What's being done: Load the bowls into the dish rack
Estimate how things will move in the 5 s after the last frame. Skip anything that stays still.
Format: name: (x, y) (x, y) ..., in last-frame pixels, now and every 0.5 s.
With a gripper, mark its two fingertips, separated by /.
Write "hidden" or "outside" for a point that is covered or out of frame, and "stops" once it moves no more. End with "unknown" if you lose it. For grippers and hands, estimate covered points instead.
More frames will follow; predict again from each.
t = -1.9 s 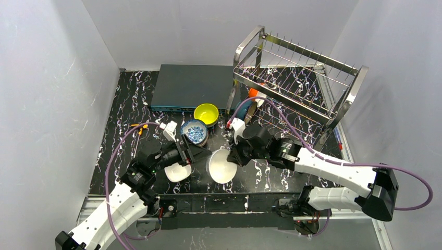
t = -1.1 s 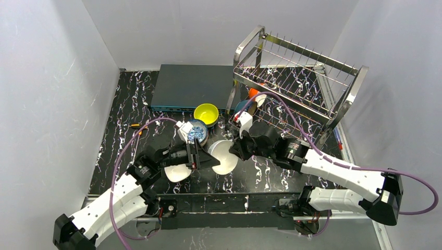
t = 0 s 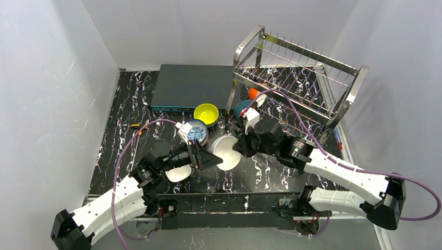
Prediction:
round white bowl: (226, 153) (227, 151) (226, 152) (227, 152) (226, 152) (225, 152) (231, 150) (240, 142) (249, 134) (259, 127) (264, 122)
robot's left gripper: (216, 159)/(223, 160) (217, 158)/(223, 160) (218, 156)/(225, 157) (219, 156)/(225, 158) (218, 156)/(224, 157) (217, 156)/(225, 157) (220, 153)/(229, 156) (231, 143)/(241, 150) (239, 135)/(250, 145) (247, 126)/(258, 137) (253, 120)/(264, 132)
robot's right gripper: (234, 146)/(234, 146) (234, 146)/(234, 146) (232, 147)/(232, 147) (233, 149)/(233, 149) (227, 152)/(235, 146) (228, 150)/(240, 139) (230, 145)/(239, 130) (232, 145)/(241, 130) (236, 144)/(245, 129) (239, 144)/(249, 129) (242, 145)/(252, 130)

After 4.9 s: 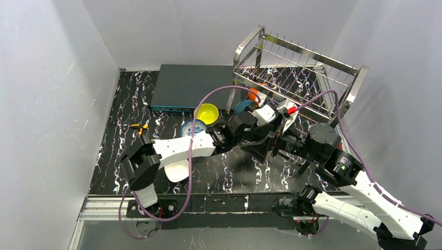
robot's left gripper: (253, 120)/(264, 132) (254, 116)/(265, 128) (256, 117)/(266, 129) (255, 117)/(264, 129) (255, 118)/(265, 130) (254, 118)/(265, 130) (250, 118)/(262, 131) (248, 115)/(262, 128) (236, 126)/(252, 138) (212, 142)/(233, 149) (200, 132)/(220, 132)
robot's right gripper: (241, 145)/(252, 130) (245, 147)/(256, 132) (246, 147)/(258, 132) (248, 147)/(260, 133) (248, 147)/(261, 133) (248, 147)/(261, 133) (247, 146)/(259, 133) (245, 148)/(256, 133) (242, 146)/(253, 131) (237, 145)/(247, 131) (234, 146)/(244, 133)

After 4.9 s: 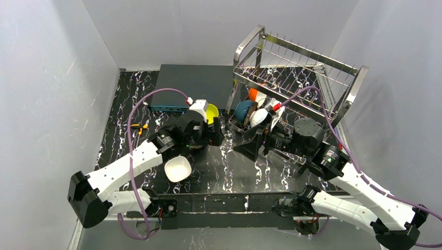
robot's left gripper: (204, 135)/(224, 137) (187, 136)/(205, 132) (184, 141)/(190, 137) (182, 140)/(189, 136) (183, 138)/(184, 138) (183, 138)/(184, 138) (179, 141)/(188, 138) (187, 136)/(200, 135) (201, 137)/(210, 140) (203, 138)/(204, 139) (202, 133)/(203, 133)

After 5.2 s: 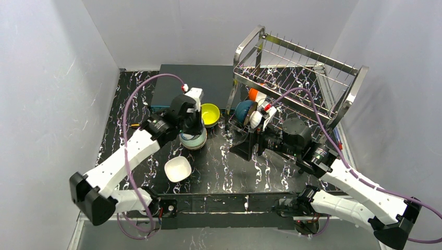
blue and white patterned bowl: (193, 131) (202, 137) (220, 144) (228, 144) (231, 145) (235, 147) (236, 150) (231, 151) (225, 151) (223, 152) (226, 154)
robot's left gripper: (201, 126)/(202, 127) (208, 132)/(209, 132) (223, 137)/(224, 136) (232, 137)/(233, 136) (233, 136)/(234, 135) (227, 137)/(239, 130) (210, 146)/(226, 141) (224, 153)/(232, 151) (220, 151)/(221, 151) (211, 155)/(212, 155) (213, 156)/(214, 156)
robot's right gripper: (230, 148)/(241, 137) (229, 149)/(241, 139) (228, 151)/(241, 143) (226, 150)/(240, 142) (228, 147)/(239, 141) (233, 152)/(245, 146) (238, 155)/(250, 148) (232, 155)/(240, 149) (230, 155)/(238, 149) (232, 153)/(243, 148) (228, 154)/(237, 150)

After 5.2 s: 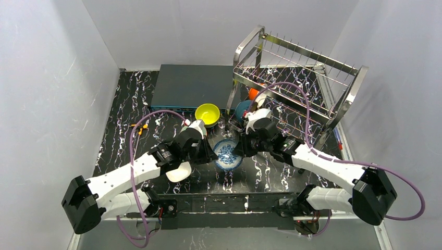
blue and white patterned bowl: (227, 155) (231, 154) (234, 154) (235, 153) (236, 152) (236, 152) (237, 154) (244, 152) (255, 145) (264, 138) (272, 133)
robot's left gripper: (216, 156)/(217, 156) (212, 157)/(226, 154) (218, 148)/(226, 149) (224, 151)/(229, 155) (231, 150)/(234, 154) (231, 150)/(234, 154) (230, 152)/(234, 155) (237, 152)/(244, 156) (250, 137)/(259, 144) (263, 130)/(272, 140) (268, 122)/(278, 133)
robot's right gripper: (233, 152)/(235, 151) (235, 153)/(236, 152) (237, 146)/(238, 146) (238, 142)/(239, 142) (237, 143)/(238, 142) (236, 144)/(238, 141) (234, 139)/(246, 128) (239, 136)/(252, 123) (246, 135)/(259, 122) (250, 135)/(263, 122) (253, 133)/(267, 120)

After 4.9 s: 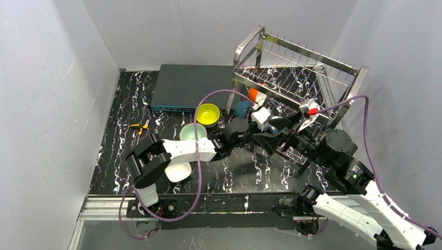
robot's left gripper: (267, 124)/(277, 134) (275, 116)/(285, 127) (280, 112)/(289, 123) (285, 104)/(295, 115) (282, 101)/(291, 112) (282, 98)/(291, 108) (283, 99)/(291, 110) (281, 99)/(289, 110) (280, 99)/(287, 110) (280, 101)/(286, 112) (279, 103)/(286, 115)
robot's right gripper: (253, 133)/(267, 120) (256, 134)/(271, 122) (258, 134)/(273, 122) (259, 135)/(274, 123) (262, 134)/(277, 122) stops

